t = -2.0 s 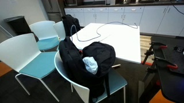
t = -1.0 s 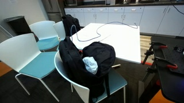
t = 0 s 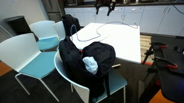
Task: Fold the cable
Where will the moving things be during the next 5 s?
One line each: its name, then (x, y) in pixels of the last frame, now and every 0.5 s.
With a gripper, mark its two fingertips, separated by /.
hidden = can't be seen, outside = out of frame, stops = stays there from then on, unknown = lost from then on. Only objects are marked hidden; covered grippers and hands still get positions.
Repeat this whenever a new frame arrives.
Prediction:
blue ethernet cable: (98, 31) (98, 31) (98, 31) (98, 31) (98, 31) (98, 31) (98, 31) (97, 30) (97, 24) (96, 19) (102, 18)
gripper: (107, 16)/(97, 14) (104, 23)/(94, 21) (104, 28)/(95, 26) (99, 37)/(92, 34) (96, 39)/(90, 36) (96, 40)/(91, 38) (94, 40)/(92, 40) (93, 35)/(92, 35) (91, 23)/(91, 22) (94, 15)/(94, 14) (105, 9)/(104, 8)

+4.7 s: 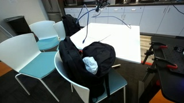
blue ethernet cable: (96, 18) (105, 18) (110, 19) (110, 20) (110, 16) (110, 9) (109, 6) (107, 5) (99, 8) (92, 17) (92, 27)
gripper: (97, 12)/(97, 12) (108, 9)/(107, 8) (115, 13)/(115, 13) (118, 13)/(117, 13) (118, 1)/(117, 1) outside outside outside outside outside (102, 16)/(101, 16)

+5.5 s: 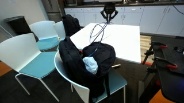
blue ethernet cable: (98, 35) (100, 39) (100, 39) (100, 39) (100, 39) (100, 39) (100, 39) (100, 37) (98, 37) (96, 41) (96, 43)
gripper: (109, 24)/(108, 24) (114, 25)/(109, 26) (116, 15)/(106, 14) (112, 15)/(105, 12) (108, 23)/(104, 19) (108, 26)/(106, 22) (108, 27)/(107, 25) (105, 21)/(105, 20) (99, 18)/(99, 17) (95, 23)/(94, 23) (104, 30)/(103, 30)

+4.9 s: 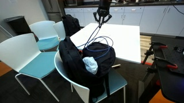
blue ethernet cable: (96, 43) (98, 43) (99, 42) (101, 42) (101, 43) (101, 44) (101, 45) (101, 45) (100, 43) (100, 34) (105, 24)
gripper: (100, 28)/(99, 28) (115, 32)/(114, 33) (118, 30)/(114, 31) (119, 30)/(109, 32) (118, 36)/(108, 38) (118, 42)/(108, 44) (120, 45)/(111, 47) (117, 47)/(112, 48) (115, 47)/(114, 47) (114, 32)/(113, 32) (118, 23)/(117, 23)

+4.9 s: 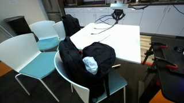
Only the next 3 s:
blue ethernet cable: (105, 23) (106, 28) (108, 33) stops
gripper: (117, 23)/(116, 23) (118, 28)/(117, 28) (119, 35)/(117, 35) (121, 30)/(114, 29) (126, 21)/(117, 20) (130, 13)/(120, 13) (131, 10)/(121, 10)

